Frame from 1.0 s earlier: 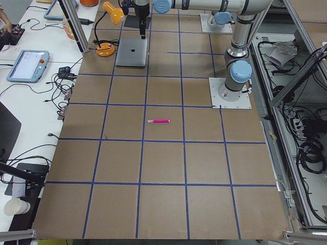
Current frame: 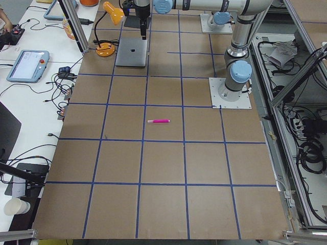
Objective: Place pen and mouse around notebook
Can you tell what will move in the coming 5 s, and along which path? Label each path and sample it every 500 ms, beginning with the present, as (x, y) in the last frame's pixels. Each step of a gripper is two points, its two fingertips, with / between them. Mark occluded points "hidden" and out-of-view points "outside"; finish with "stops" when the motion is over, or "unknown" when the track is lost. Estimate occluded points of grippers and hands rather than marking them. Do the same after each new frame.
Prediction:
pink pen: (158, 121) (158, 121) (158, 121) (158, 121) (158, 121) (158, 117) (158, 111) (157, 99) (153, 74) (152, 61) (153, 53)
right gripper: (144, 39)/(144, 36) (147, 62)/(147, 58) (151, 83)/(151, 78) (154, 102)/(154, 97) (157, 121)/(157, 116) (158, 120)/(158, 115) (159, 114)/(158, 110) (158, 101)/(157, 99) (155, 75)/(153, 73) (154, 61)/(152, 60) (154, 53)/(152, 53)

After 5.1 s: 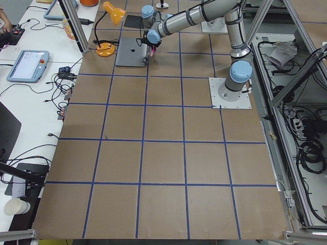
pink pen: (153, 51) (158, 51) stops
white computer mouse: (162, 6) (162, 6) hidden hidden hidden hidden hidden (134, 16) (134, 18) (134, 19) (134, 20)
right gripper: (154, 51)/(152, 51) (159, 51)/(157, 50) (157, 45)/(157, 43) (155, 38)/(156, 35) (152, 33)/(155, 29) (153, 36)/(153, 33) (152, 39)/(153, 36) (152, 42)/(152, 38) stops
left gripper: (162, 8)/(162, 4) (162, 8)/(162, 4) outside outside outside outside outside (135, 18)/(135, 14) stops

